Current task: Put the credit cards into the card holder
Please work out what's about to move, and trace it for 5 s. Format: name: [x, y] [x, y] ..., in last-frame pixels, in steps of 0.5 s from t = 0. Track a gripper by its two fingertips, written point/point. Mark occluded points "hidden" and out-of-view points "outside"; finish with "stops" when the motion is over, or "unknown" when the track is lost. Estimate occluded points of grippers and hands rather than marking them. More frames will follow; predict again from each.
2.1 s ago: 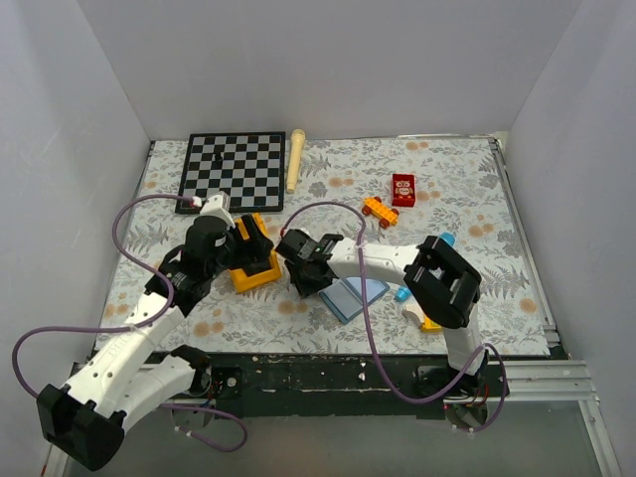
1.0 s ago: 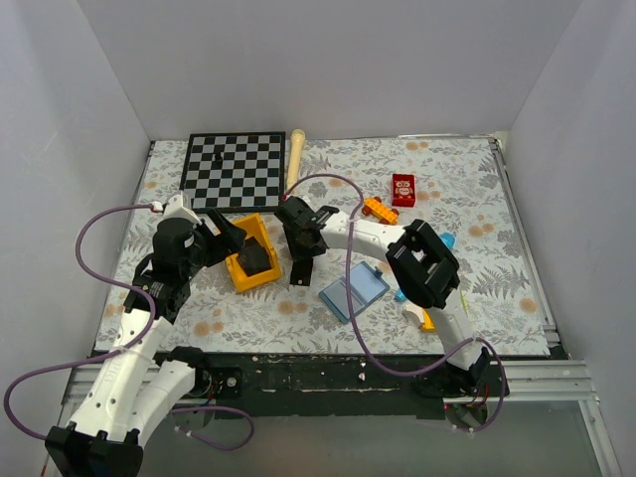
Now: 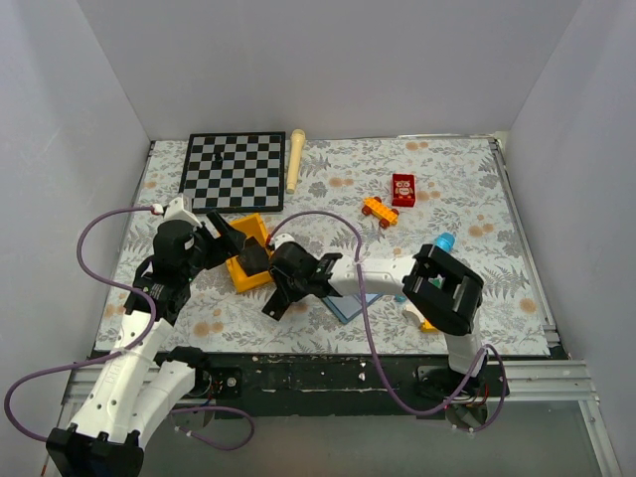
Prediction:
black credit card: [277, 305] [274, 308] [273, 309] [273, 310] [276, 313] [279, 319] [281, 326] [282, 330] [284, 331] [287, 333] [290, 336]
robot's left gripper: [219, 245]/[243, 233] [219, 249]/[244, 238] [218, 250]/[242, 237] [193, 250]/[217, 229] [194, 251]/[218, 230] [196, 251]/[220, 230] [198, 252]/[222, 232] stops
robot's right gripper: [284, 298]/[293, 293] [293, 323]/[302, 318] [296, 321]/[304, 315] [275, 306]/[283, 300] [259, 296]/[266, 290] [272, 309]/[279, 303] [284, 324]/[291, 319] [291, 331]/[299, 324] [273, 317]/[285, 306] [271, 309]/[281, 301] [276, 315]/[284, 309]

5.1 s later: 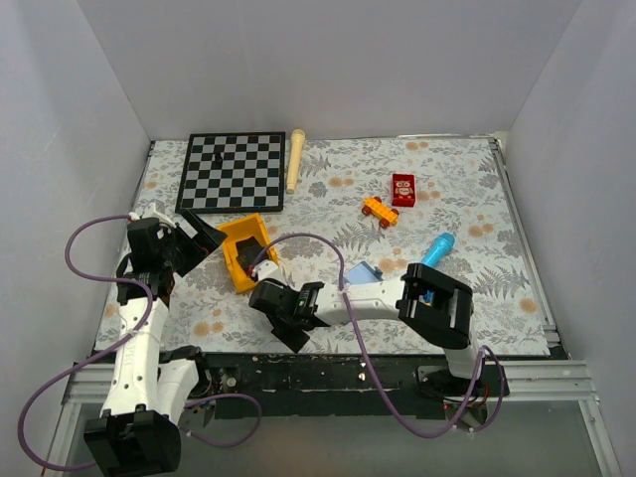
black credit card: [291, 337] [297, 341] [300, 343] [300, 344] hidden hidden hidden hidden hidden [332, 302] [358, 274]
robot's left gripper: [202, 254]/[225, 234] [202, 254]/[225, 234] [203, 255]/[226, 235] [202, 254]/[225, 235] [202, 254]/[225, 235] [202, 254]/[225, 235] [203, 255]/[225, 235] [204, 256]/[227, 236] [204, 256]/[227, 236] [212, 249]/[235, 233] [271, 263]/[297, 255]
robot's right gripper: [277, 320]/[286, 314] [283, 326]/[292, 319] [286, 327]/[300, 316] [293, 341]/[308, 324] [295, 356]/[309, 335] [297, 356]/[310, 335] [298, 353]/[307, 337] [299, 351]/[304, 342] [303, 328]/[303, 328] [332, 305]/[332, 305] [367, 270]/[367, 270]

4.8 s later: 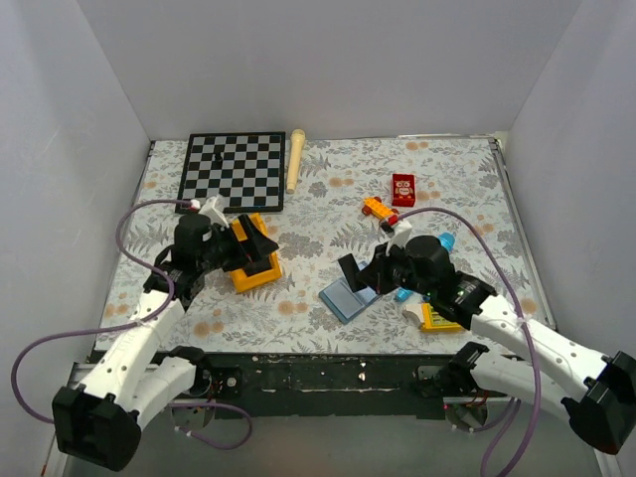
black credit card: [352, 272] [366, 278] [360, 286] [357, 286] [357, 287] [356, 289] [353, 290] [354, 282] [356, 281] [359, 287] [357, 291]
robot's left gripper: [252, 254]/[277, 244] [295, 283]/[319, 279] [311, 304]/[329, 300] [314, 306]/[331, 303] [316, 306]/[334, 302] stops
robot's right gripper: [357, 274]/[357, 274] [371, 279]/[371, 279] [365, 286]/[365, 286] [361, 282]/[361, 282] [363, 286]/[363, 286] [360, 286]/[360, 286] [356, 290]/[356, 290] [355, 280]/[355, 280] [363, 280]/[363, 280] [364, 287]/[364, 287] [363, 291]/[363, 291]

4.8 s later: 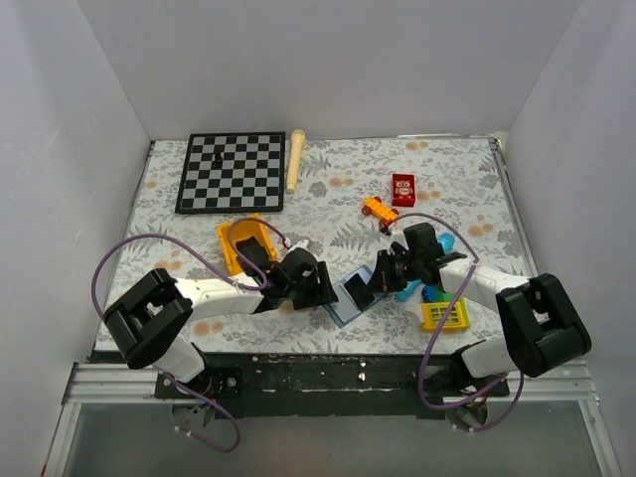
black credit card: [359, 291] [354, 291] [351, 293] [353, 298] [344, 303] [336, 306] stops
robot's left gripper: [318, 302]/[336, 298] [318, 302]/[336, 298] [318, 302]/[336, 298] [318, 301]/[336, 298] [318, 301]/[336, 297] [316, 299]/[334, 295] [316, 299]/[333, 296] [317, 301]/[334, 298] [318, 304]/[325, 303] stops
robot's right gripper: [364, 291]/[364, 291] [359, 291]/[359, 291] [356, 293]/[356, 293] [358, 298]/[358, 298] [350, 304]/[350, 304] [339, 307]/[339, 307] [332, 303]/[341, 305] [354, 301]/[360, 301] [355, 303]/[355, 303] [349, 303]/[349, 303] [347, 304]/[347, 304]

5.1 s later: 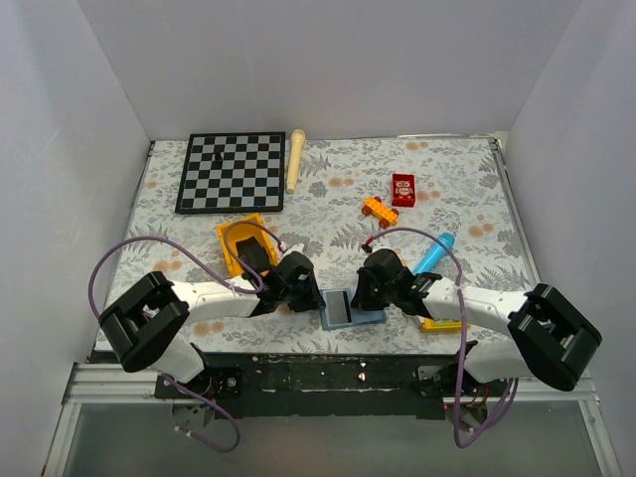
robot's left gripper: [320, 304]/[325, 304] [322, 306]/[326, 305] [322, 306]/[326, 306] [322, 306]/[325, 306] [323, 306]/[325, 305] [322, 306]/[324, 306] [319, 305]/[323, 304] [301, 277]/[313, 275] [208, 245]/[226, 229] [171, 269]/[191, 237] [173, 267]/[192, 236]
robot's right gripper: [353, 303]/[353, 303] [364, 300]/[364, 300] [349, 305]/[349, 305] [351, 304]/[351, 304] [351, 307]/[351, 307] [345, 308]/[345, 308] [346, 292]/[347, 291] [358, 284]/[370, 282] [282, 244]/[300, 233] [229, 254]/[245, 241] [244, 268]/[259, 252]

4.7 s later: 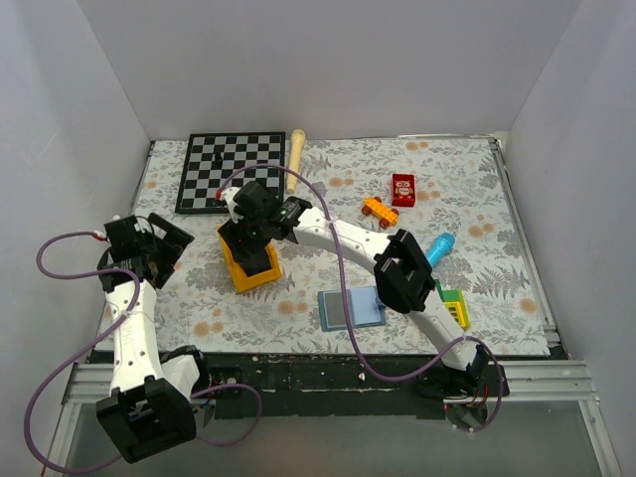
yellow plastic bin: [249, 252] [257, 250] [265, 251] [277, 260] [287, 262] [292, 263] [292, 266] [292, 270] [293, 273] [301, 267] [312, 262]
stack of black cards: [252, 256] [258, 256] [266, 257] [277, 266] [289, 268] [298, 266] [297, 269] [295, 272] [294, 274] [303, 269] [316, 269]
robot's left gripper: [172, 269]/[191, 237] [175, 268]/[194, 236] [178, 266]/[197, 235] [182, 267]/[200, 236] [198, 259]/[218, 234] [251, 250]/[274, 239] [272, 246]/[291, 245] [272, 256]/[276, 256] [272, 284]/[276, 282] [289, 274]/[291, 272] [301, 267]/[303, 265]
robot's right gripper: [236, 260]/[251, 246] [244, 269]/[260, 252] [253, 272]/[268, 254] [276, 278]/[289, 259] [288, 278]/[300, 260] [297, 236]/[314, 221] [340, 264]/[358, 252] [344, 269]/[363, 258] [325, 265]/[341, 256] [320, 253]/[336, 244] [337, 250]/[353, 240]

